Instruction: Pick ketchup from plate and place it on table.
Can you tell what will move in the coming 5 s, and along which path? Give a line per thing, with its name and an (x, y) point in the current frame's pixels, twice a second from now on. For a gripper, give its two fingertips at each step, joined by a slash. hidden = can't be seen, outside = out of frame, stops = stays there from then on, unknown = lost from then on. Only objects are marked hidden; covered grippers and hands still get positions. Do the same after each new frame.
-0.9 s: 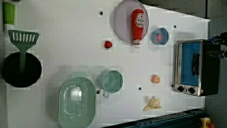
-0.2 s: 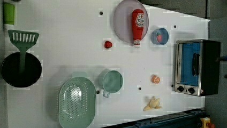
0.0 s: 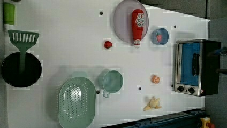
red ketchup bottle: (138, 27) (138, 27) (138, 27) (138, 27) (138, 26) (139, 24) (140, 22) (142, 20) (160, 23) (192, 30) (181, 48)
black robot gripper: (207, 54)/(216, 71) (171, 46)/(181, 59) (153, 40)/(165, 47) (142, 36)/(153, 40) (133, 34)/(142, 37) (132, 29)/(139, 31) (132, 26)/(137, 27) (135, 24)/(140, 25) (151, 26)/(156, 27) (182, 33)/(186, 34) (172, 51)/(177, 52)

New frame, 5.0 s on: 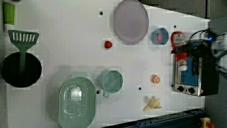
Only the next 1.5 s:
red ketchup bottle: (180, 50) (155, 68) (149, 74) (149, 74)
black robot gripper: (171, 52)/(176, 53) (149, 70)/(154, 71) (149, 65)/(160, 69) (168, 57)/(178, 64)

